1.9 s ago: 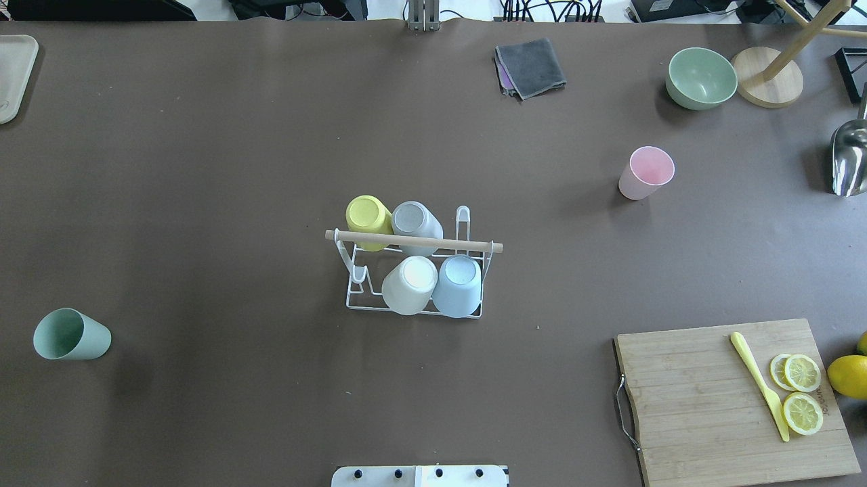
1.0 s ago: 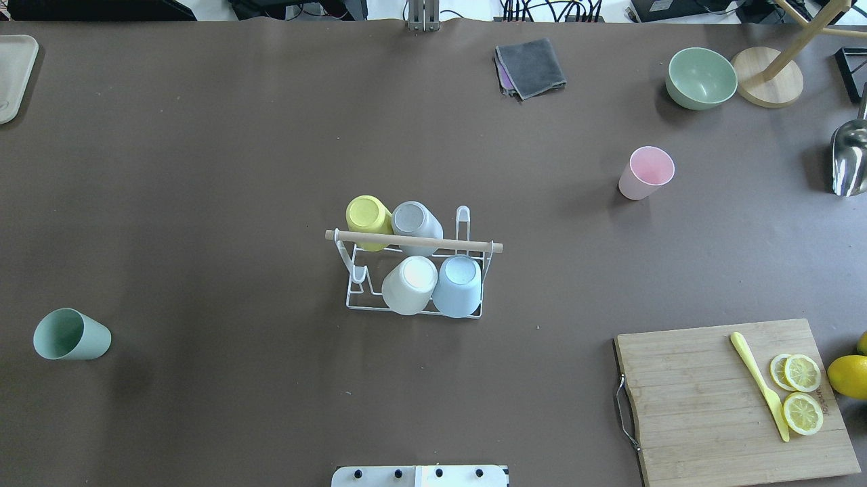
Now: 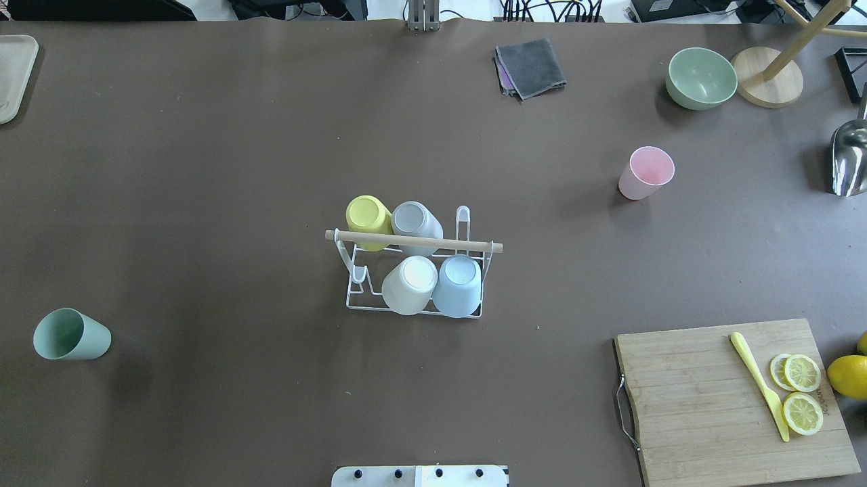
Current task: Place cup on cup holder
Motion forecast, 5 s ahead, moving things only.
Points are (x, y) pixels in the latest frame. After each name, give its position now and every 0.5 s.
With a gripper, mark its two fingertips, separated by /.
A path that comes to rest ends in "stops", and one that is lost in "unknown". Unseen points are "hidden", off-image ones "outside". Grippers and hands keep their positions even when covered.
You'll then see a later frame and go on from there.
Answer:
robot's right gripper: outside outside outside outside outside (827, 114)/outside (756, 63)/(807, 65) (721, 36)/(771, 39) (656, 56)/(703, 56) (643, 76)/(686, 71) (637, 78)/(680, 75)

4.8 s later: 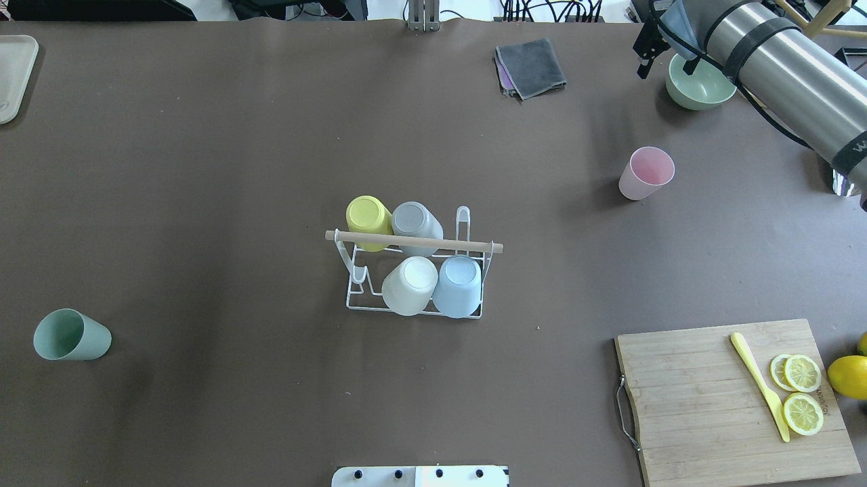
robot's left gripper: outside outside outside (9, 248)/(60, 261) (29, 267)/(79, 283) (40, 281)/(88, 299) (52, 294)/(98, 314) (50, 309)/(95, 331) (46, 319)/(91, 341) (44, 323)/(90, 346) (45, 330)/(91, 352)
robot's right gripper: (641, 79)/(683, 75) (629, 88)/(672, 85) (613, 111)/(655, 108) (609, 129)/(652, 126) (610, 145)/(655, 142) (614, 159)/(659, 156) (617, 168)/(662, 165) (615, 174)/(660, 171) (620, 179)/(663, 176) (617, 184)/(661, 180) (617, 194)/(661, 189)

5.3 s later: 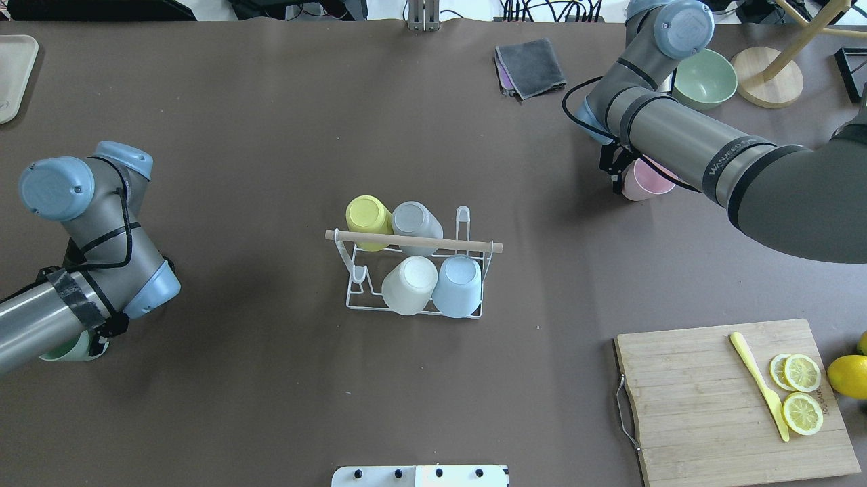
mint green cup: (72, 335) (71, 337) (69, 338) (67, 339) (64, 337) (59, 318) (68, 291) (107, 258) (147, 225) (198, 216) (261, 231)
pink cup: (649, 174) (650, 174) (650, 175) (649, 176) (649, 176) (650, 175) (648, 160) (644, 124) (640, 87) (628, 76) (609, 89)
robot's left gripper: (44, 332)/(91, 353) (43, 335)/(87, 355) (38, 339)/(80, 359) (38, 340)/(79, 359) (43, 344)/(75, 360) (34, 316)/(65, 332) (54, 288)/(83, 307) (124, 244)/(152, 259) (158, 209)/(183, 226) (187, 191)/(214, 212) (270, 207)/(303, 234)
robot's right gripper: (618, 196)/(661, 191) (619, 197)/(663, 191) (617, 195)/(661, 190) (618, 196)/(662, 191) (619, 197)/(663, 191) (625, 199)/(658, 195) (619, 188)/(652, 184) (607, 144)/(640, 140) (602, 102)/(636, 95) (604, 91)/(638, 82) (587, 102)/(620, 93)

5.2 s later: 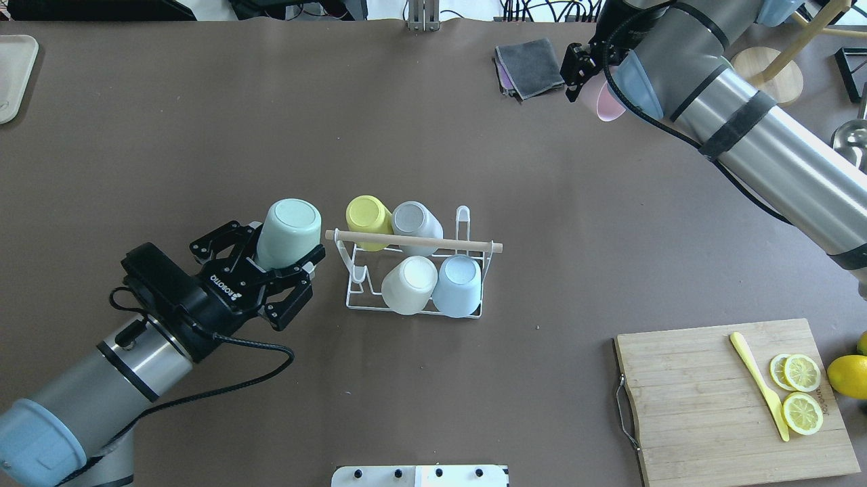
mint green cup: (287, 237) (311, 241) (335, 246) (352, 248) (352, 245) (355, 245) (359, 257) (361, 268) (359, 273) stops
pink cup: (601, 95) (580, 101) (558, 107) (541, 112) (535, 114) (513, 118) (487, 135) (471, 151) (471, 161) (469, 169) (465, 174)
robot's left gripper: (287, 220)/(323, 248) (338, 238)/(373, 268) (347, 240)/(382, 268) (343, 229)/(379, 256) (343, 228)/(378, 253) (347, 230)/(382, 253) (349, 231)/(384, 254) (338, 232)/(387, 264) (332, 221)/(383, 253) (303, 170)/(355, 204) (255, 112)/(304, 140)
robot's right gripper: (572, 100)/(604, 92) (575, 105)/(602, 93) (546, 109)/(573, 98) (508, 107)/(533, 96) (513, 111)/(530, 95) (489, 116)/(505, 100) (451, 127)/(468, 112) (445, 152)/(458, 134) (447, 162)/(458, 142) (444, 171)/(456, 152) (441, 174)/(453, 154)

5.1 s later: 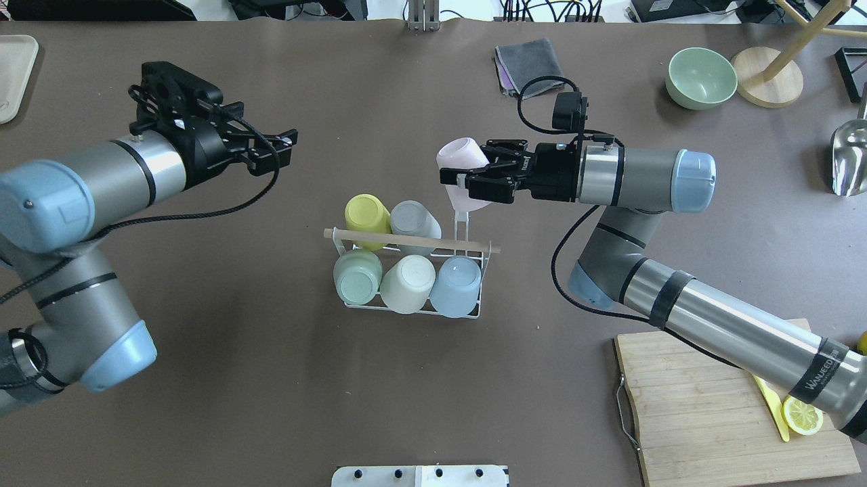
pink cup: (465, 174) (461, 181) (459, 187) (458, 192) (459, 193) (458, 198) (457, 202) stops
robot's left gripper: (244, 111)/(293, 137) (119, 134)/(169, 142) outside/(5, 159) outside outside outside outside outside outside outside outside
robot's right gripper: (440, 174)/(452, 155) (436, 179)/(448, 160) (431, 190)/(443, 170) (433, 193)/(444, 173) (434, 195)/(445, 174) (431, 200)/(442, 179) (432, 203)/(443, 182) stops

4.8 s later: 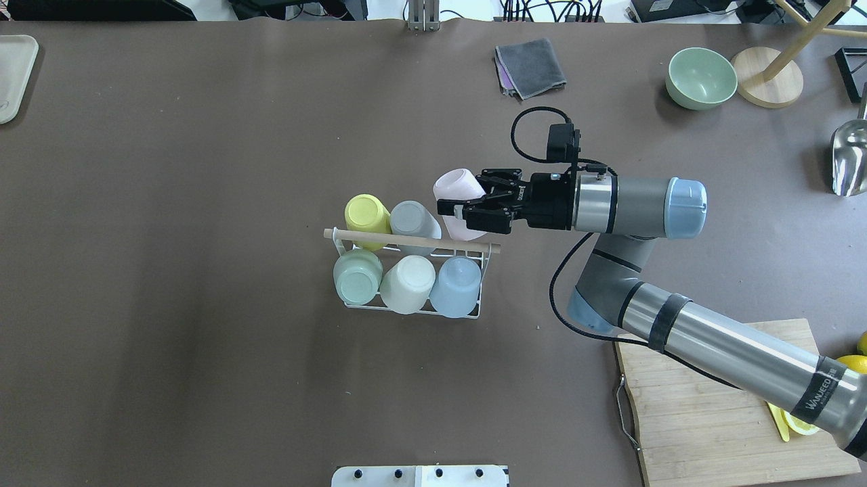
pink cup: (461, 204) (462, 205) (462, 204) (462, 217) (462, 224) stops
robot's right gripper: (437, 205)/(447, 185) (437, 206)/(448, 186) (438, 205)/(449, 185) (441, 208)/(455, 180) (445, 200)/(459, 173) (482, 133)/(500, 110) (537, 90)/(569, 78) (602, 111)/(645, 105) (667, 168)/(718, 165) (760, 191)/(817, 191) (859, 219)/outside

